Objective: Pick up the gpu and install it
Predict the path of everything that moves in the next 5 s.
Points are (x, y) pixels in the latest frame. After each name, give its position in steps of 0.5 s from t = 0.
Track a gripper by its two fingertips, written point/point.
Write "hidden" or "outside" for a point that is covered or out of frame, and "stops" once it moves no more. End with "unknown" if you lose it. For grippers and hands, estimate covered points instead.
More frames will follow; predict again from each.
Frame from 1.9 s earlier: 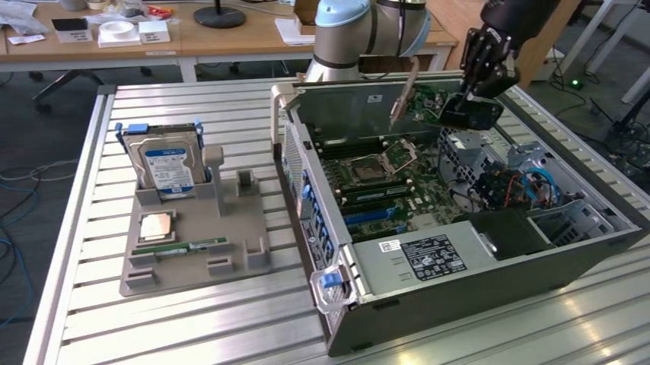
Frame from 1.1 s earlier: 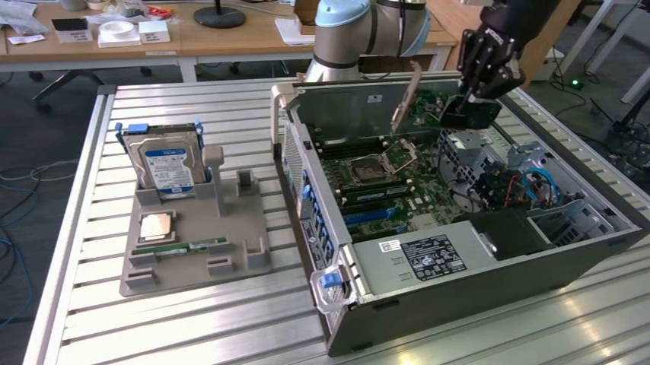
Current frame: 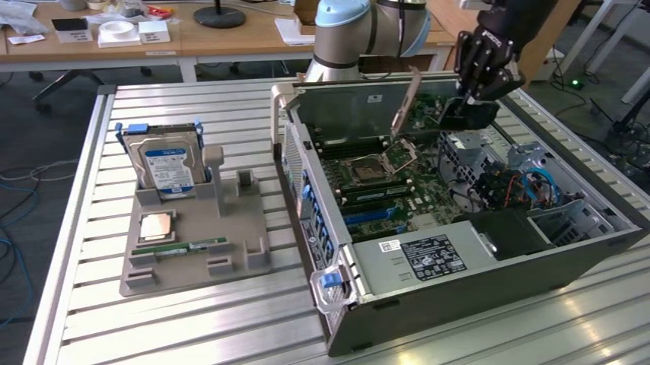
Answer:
graphics card: (445, 109) (444, 111) (442, 114) (440, 116) (439, 117) (437, 119) (435, 120) (434, 122) stops
robot gripper: (466, 102)/(462, 97) (465, 105)/(461, 100) (464, 107)/(460, 102) (463, 110)/(459, 105) (461, 112)/(457, 107) (460, 114)/(456, 108) (459, 116)/(455, 111) (458, 118)/(454, 113) (458, 118)/(454, 113) (457, 120)/(452, 115) (455, 122)/(451, 117)

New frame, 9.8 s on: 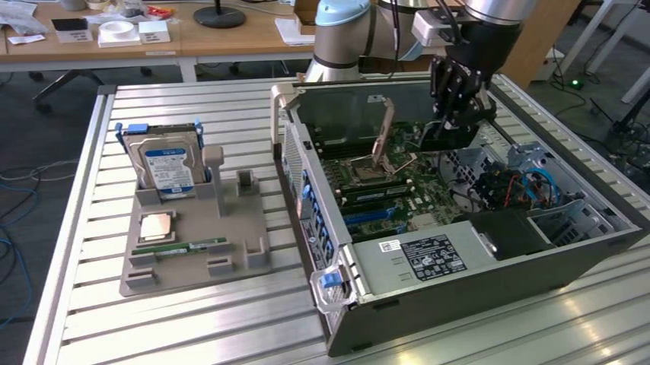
graphics card: (425, 134) (421, 134) (419, 134) (418, 136) (417, 138) (416, 138) (416, 139) (416, 140) (414, 142) stops
robot gripper: (448, 130)/(444, 125) (444, 130)/(441, 125) (441, 131)/(438, 126) (440, 133)/(437, 128) (439, 135)/(436, 129) (438, 136)/(435, 131) (438, 137)/(435, 131) (438, 138)/(435, 132) (437, 140)/(434, 135) stops

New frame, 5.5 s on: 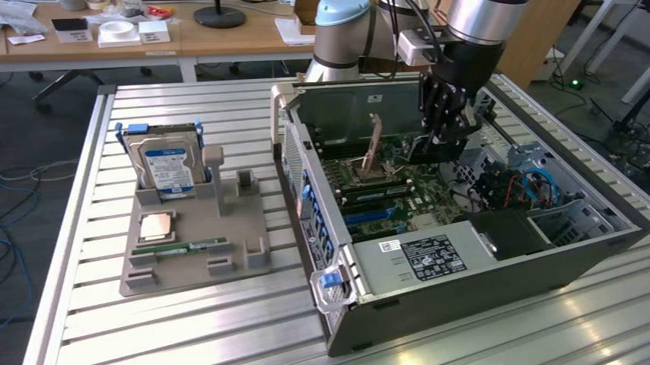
graphics card: (413, 146) (413, 146) (413, 146) (411, 147) (407, 148) (406, 150) (404, 153) (401, 155) stops
robot gripper: (436, 144)/(433, 139) (436, 144)/(433, 139) (436, 144)/(433, 139) (433, 144)/(430, 139) (429, 145)/(426, 140) (429, 147)/(426, 142) (426, 149)/(423, 144) (423, 151)/(420, 146) (422, 153)/(419, 148) stops

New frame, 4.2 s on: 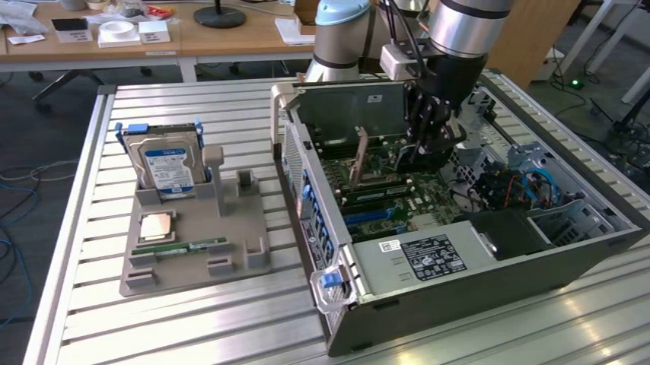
graphics card: (399, 157) (399, 159) (399, 160) (398, 161) (398, 163) (398, 164) (398, 165) (397, 166) (396, 168) (395, 170) (394, 172)
robot gripper: (421, 154)/(418, 149) (421, 155)/(418, 150) (420, 157)/(417, 151) (420, 158)/(417, 153) (420, 159)/(416, 154) (419, 160)/(416, 155) (419, 161)/(416, 156) (419, 163)/(416, 158) (417, 165)/(414, 159) (415, 167)/(412, 162) (414, 169)/(411, 163)

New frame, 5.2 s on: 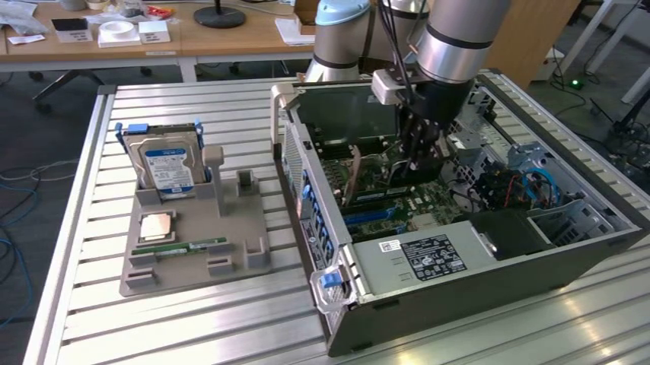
graphics card: (393, 173) (393, 175) (392, 176) (391, 178) (390, 180) (388, 181) (386, 183) (385, 184) stops
robot gripper: (413, 169)/(410, 164) (413, 171)/(410, 166) (412, 173)/(409, 168) (411, 176)/(408, 171) (410, 178)/(407, 173) (409, 179)/(406, 174) (408, 180)/(405, 175) (406, 181)/(403, 176) stops

